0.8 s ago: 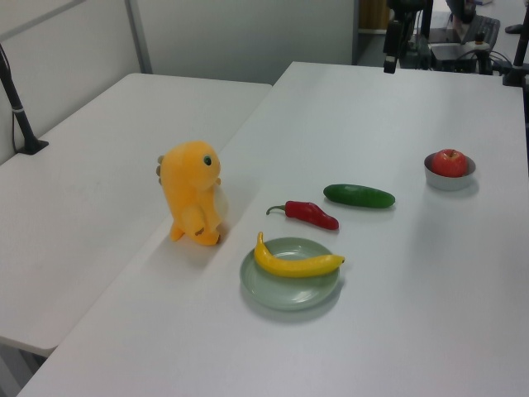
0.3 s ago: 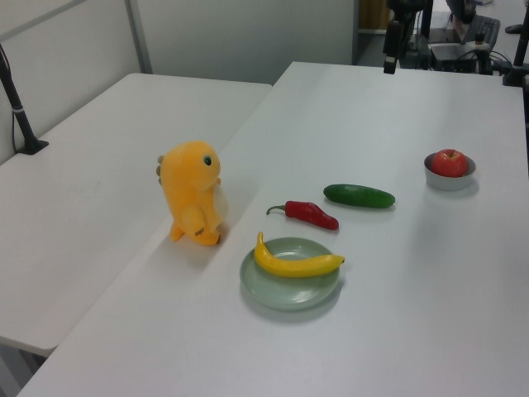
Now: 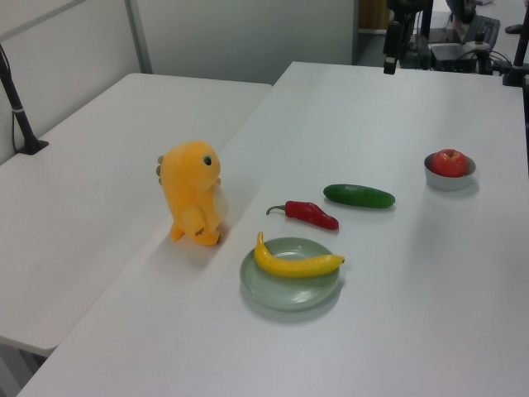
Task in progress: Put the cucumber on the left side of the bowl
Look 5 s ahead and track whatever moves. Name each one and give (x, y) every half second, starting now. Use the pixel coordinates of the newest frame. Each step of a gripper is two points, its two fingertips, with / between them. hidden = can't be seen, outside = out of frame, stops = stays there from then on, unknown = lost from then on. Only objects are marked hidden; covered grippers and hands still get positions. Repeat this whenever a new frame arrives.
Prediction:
green cucumber: (359, 196) (359, 196) (359, 196) (359, 196) (359, 196) (359, 197) (359, 197) (360, 196) (393, 180) (432, 182) (441, 190)
gripper: (399, 60)/(389, 73) (400, 72)/(392, 87) (389, 109)/(381, 125) (367, 150)/(360, 168) (361, 176)/(354, 195) (360, 186)/(355, 206) (360, 196)/(357, 206) (360, 195)/(358, 205) (392, 180)/(391, 190) (435, 178)/(434, 189) (442, 194)/(441, 205)

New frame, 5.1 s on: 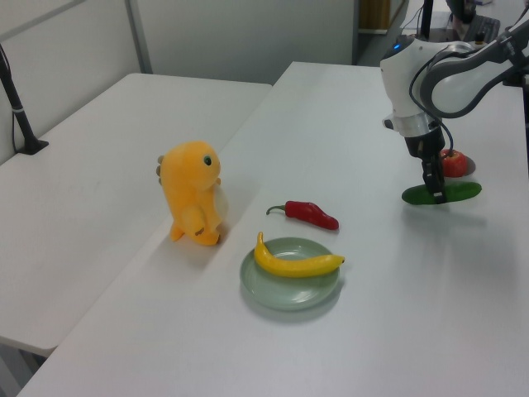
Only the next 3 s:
gripper: (442, 192)/(441, 203) (443, 189)/(442, 201) (442, 184)/(441, 202) (427, 154)/(423, 174) (421, 93)/(415, 109) (413, 70)/(405, 84) (393, 64)/(383, 77)

